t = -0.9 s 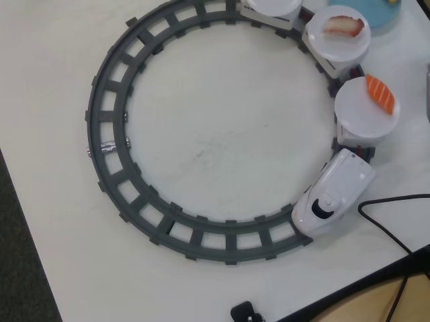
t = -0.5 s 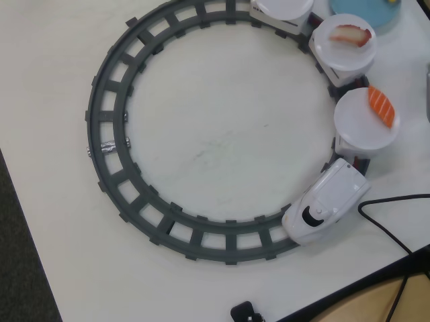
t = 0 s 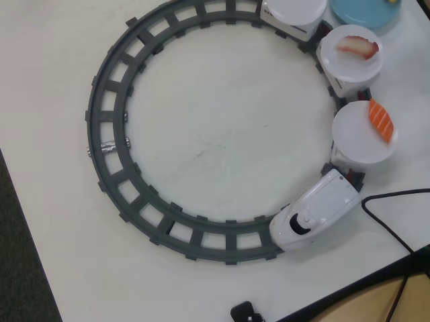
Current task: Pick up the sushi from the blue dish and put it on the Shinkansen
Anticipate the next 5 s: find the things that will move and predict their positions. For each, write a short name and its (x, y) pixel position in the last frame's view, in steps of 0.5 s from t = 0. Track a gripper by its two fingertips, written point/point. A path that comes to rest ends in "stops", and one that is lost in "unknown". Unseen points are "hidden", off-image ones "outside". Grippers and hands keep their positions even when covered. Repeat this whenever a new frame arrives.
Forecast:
yellow egg sushi: (392, 1) (392, 1) (392, 1) (392, 1) (392, 1) (392, 1) hidden (402, 2) (386, 72) (392, 115) (393, 121)
white toy Shinkansen train with plates: (335, 109) (333, 118) (331, 127) (328, 137) (324, 146) (319, 156) (313, 164) (307, 172) (299, 180) (291, 187) (284, 191)
orange salmon sushi: (381, 121) (378, 136) (374, 150) (368, 165) (360, 180) (352, 194) (341, 205) (329, 217) (315, 227) (301, 234) (288, 240)
red and white octopus sushi: (357, 47) (363, 60) (368, 73) (371, 87) (373, 102) (374, 117) (372, 131) (369, 145) (364, 159) (357, 172) (351, 183)
white robot gripper: outside outside outside outside outside outside outside outside (374, 85)/(394, 74) (378, 132)/(400, 114) (382, 137)/(402, 119)

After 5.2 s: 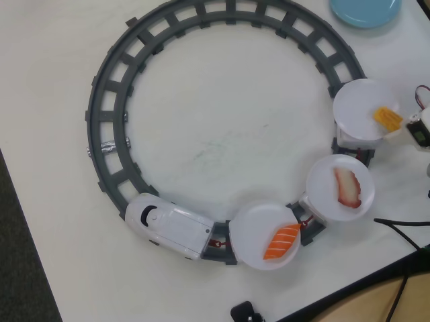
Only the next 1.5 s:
yellow egg sushi: (394, 123) (388, 130) (388, 149) (384, 165)
white toy Shinkansen train with plates: (281, 193) (275, 195) (266, 198) (255, 202)
orange salmon sushi: (282, 242) (273, 244) (257, 248) (240, 250)
red and white octopus sushi: (348, 187) (343, 194) (331, 205) (318, 215)
white robot gripper: (384, 139)/(403, 121) (370, 152)/(397, 123) (375, 160)/(404, 131) outside

